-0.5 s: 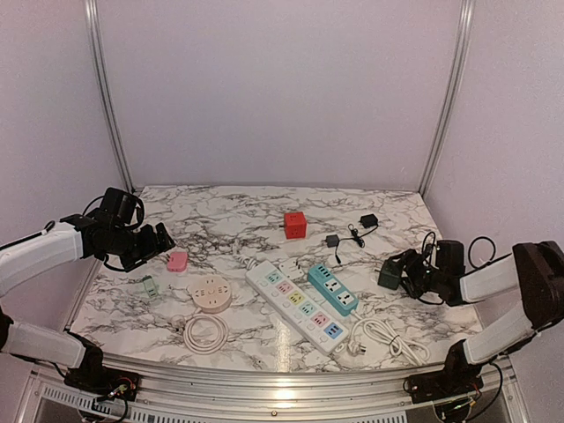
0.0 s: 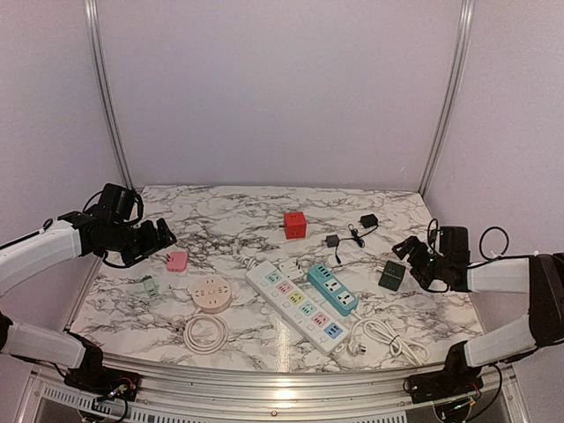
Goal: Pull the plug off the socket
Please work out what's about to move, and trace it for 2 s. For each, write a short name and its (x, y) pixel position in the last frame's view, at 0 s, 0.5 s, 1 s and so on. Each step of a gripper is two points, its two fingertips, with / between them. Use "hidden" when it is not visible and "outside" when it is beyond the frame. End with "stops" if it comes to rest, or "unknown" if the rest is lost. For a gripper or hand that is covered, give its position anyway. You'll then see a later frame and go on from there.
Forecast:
robot's left gripper: (148, 254)/(175, 239) (146, 242)/(176, 230) (119, 233)/(151, 228) (97, 247)/(128, 239) (104, 243)/(133, 236)
robot's right gripper: (394, 248)/(410, 269) (400, 221)/(425, 236) (420, 211)/(451, 219) (425, 235)/(454, 241) (411, 243)/(441, 243)

